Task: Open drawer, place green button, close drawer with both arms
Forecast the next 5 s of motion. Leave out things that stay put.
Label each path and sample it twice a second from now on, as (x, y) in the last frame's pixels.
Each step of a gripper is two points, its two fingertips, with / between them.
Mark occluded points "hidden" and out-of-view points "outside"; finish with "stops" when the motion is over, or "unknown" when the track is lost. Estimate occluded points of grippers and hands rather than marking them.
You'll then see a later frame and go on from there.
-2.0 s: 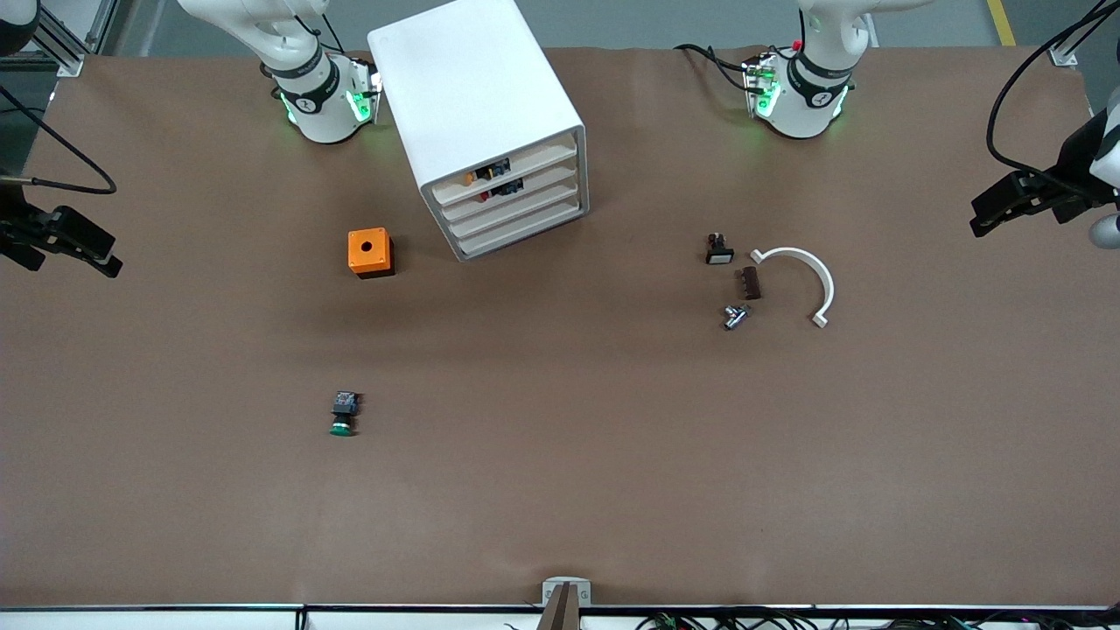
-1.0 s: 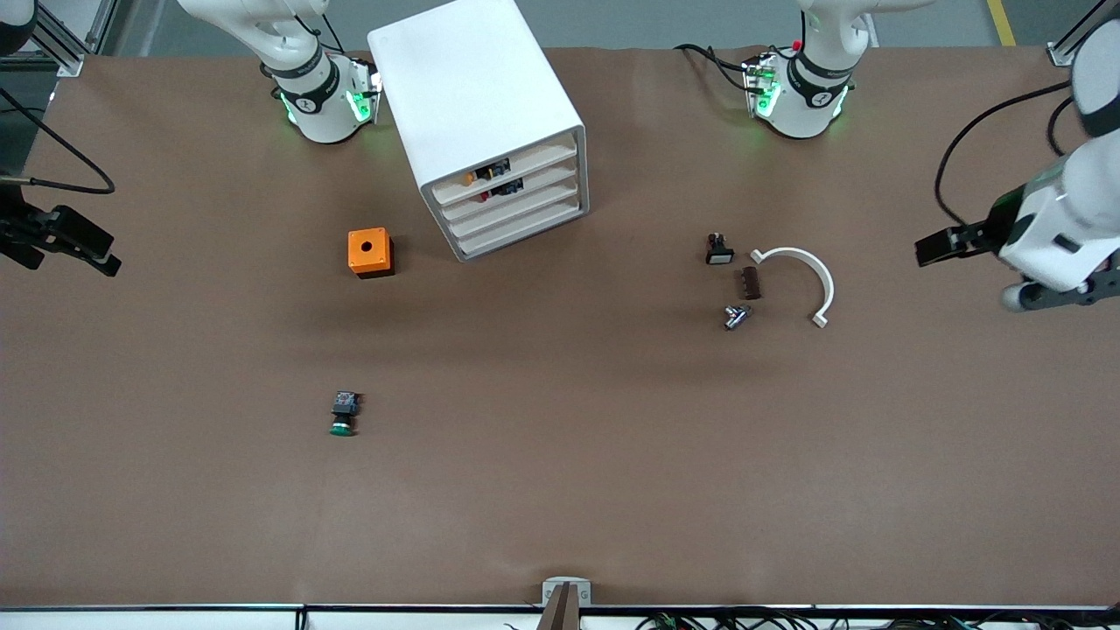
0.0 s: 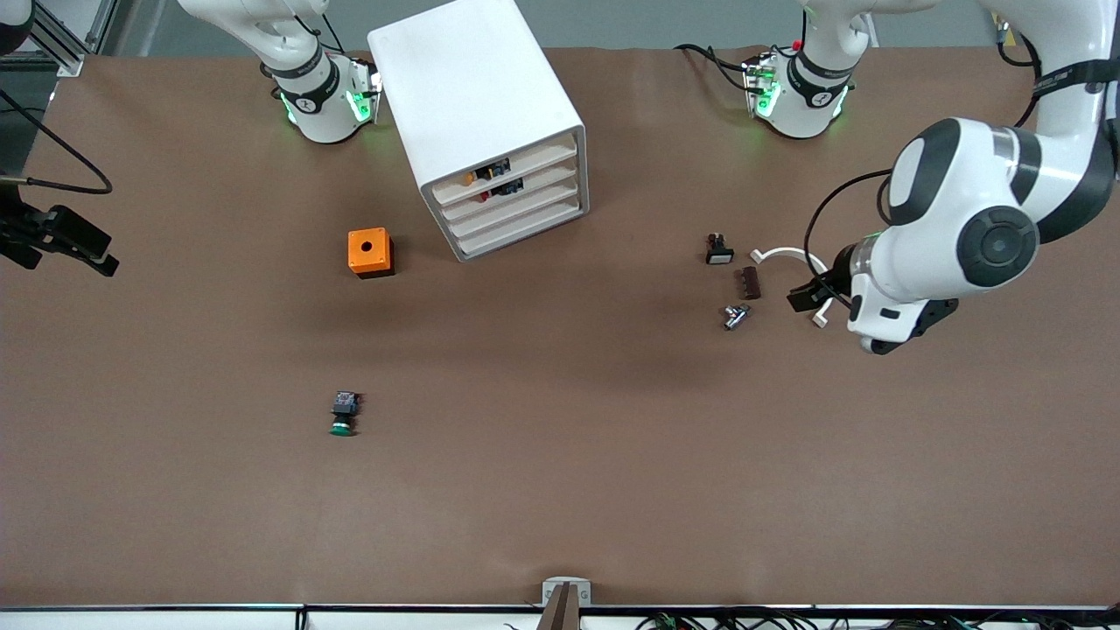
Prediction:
white drawer: (502, 191) (502, 191) (502, 191) (502, 191) (502, 191) (502, 191) (502, 191) (511, 209) (525, 234) stops
robot's left gripper: (794, 294)/(841, 264) (723, 300)/(759, 260) (646, 297)/(660, 251) (599, 270)/(602, 227) (568, 248)/(560, 216) (537, 218)/(529, 194) (527, 203)/(526, 198) (539, 234)/(537, 229) (560, 274)/(559, 268) (576, 311)/(574, 284) (650, 350)/(646, 303)
robot's right gripper: (40, 263)/(112, 270) (39, 263)/(112, 270) (40, 263)/(112, 270) (41, 263)/(113, 269) (48, 264)/(121, 269) (132, 290)/(200, 290) (248, 355)/(304, 355) (303, 392)/(350, 394) (324, 396)/(367, 401) (333, 400)/(357, 403) (332, 395)/(351, 400)

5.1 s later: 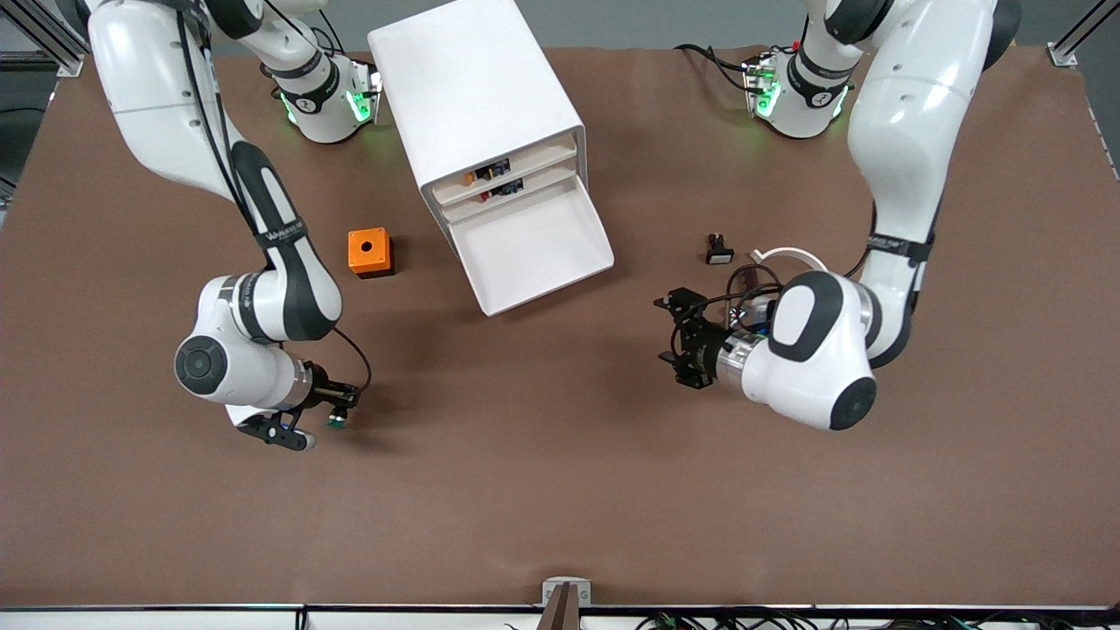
green push button: (341, 408) (388, 344) (476, 286) (517, 268) (530, 268) (532, 270) (532, 270) (532, 270) (532, 270) hidden hidden
white drawer: (529, 241) (529, 241) (529, 241) (529, 241) (529, 241) (529, 241) (529, 241) (529, 241) (529, 241) (513, 212) (503, 192)
robot's left gripper: (664, 352)/(659, 303) (748, 342)/(755, 283) (820, 331)/(847, 275) (855, 311)/(904, 267) (861, 297)/(922, 265) (785, 318)/(845, 295) (678, 344)/(733, 334) (607, 348)/(658, 344) (550, 319)/(595, 311) (514, 278)/(557, 265) (493, 245)/(535, 233)
robot's right gripper: (337, 389)/(356, 395) (392, 322)/(409, 336) (487, 265)/(498, 283) (534, 246)/(542, 264) (524, 246)/(540, 283) (439, 300)/(467, 342) (300, 331)/(343, 364) (177, 314)/(235, 328) (97, 265)/(162, 273) (81, 275)/(149, 279) (56, 280)/(125, 285)

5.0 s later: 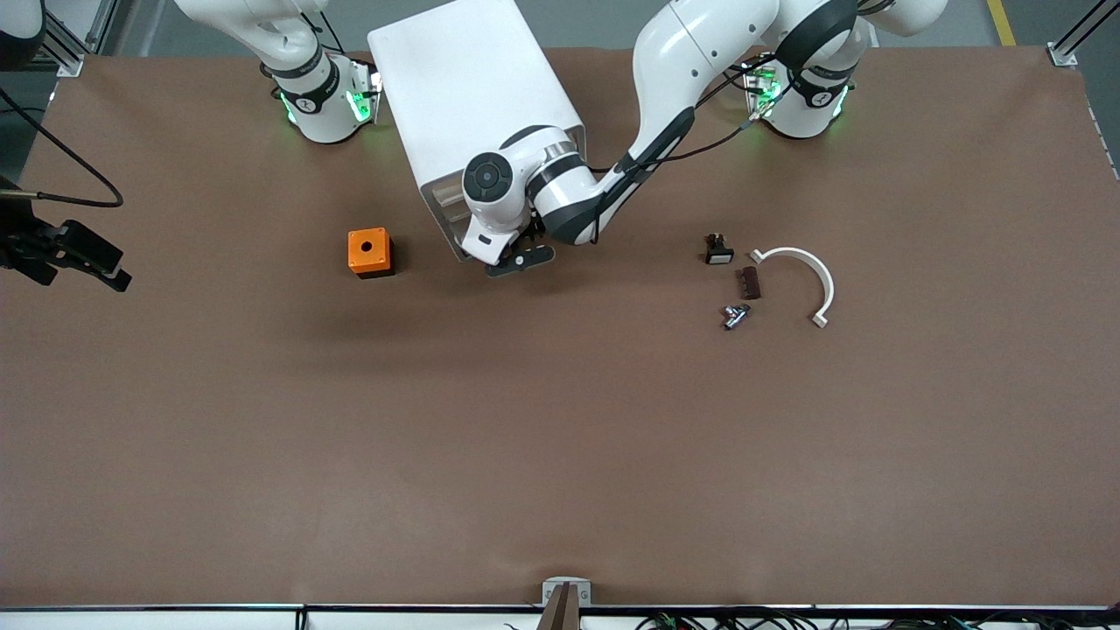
robot's left gripper: (493, 245)/(535, 232) (498, 243)/(540, 230) (608, 318)/(658, 294) (768, 314)/(823, 283) (867, 300)/(928, 273) (923, 271)/(990, 250) (939, 256)/(1009, 240) (961, 246)/(1034, 232) (972, 231)/(1047, 220) (942, 224)/(1016, 217) (931, 218)/(1004, 213)

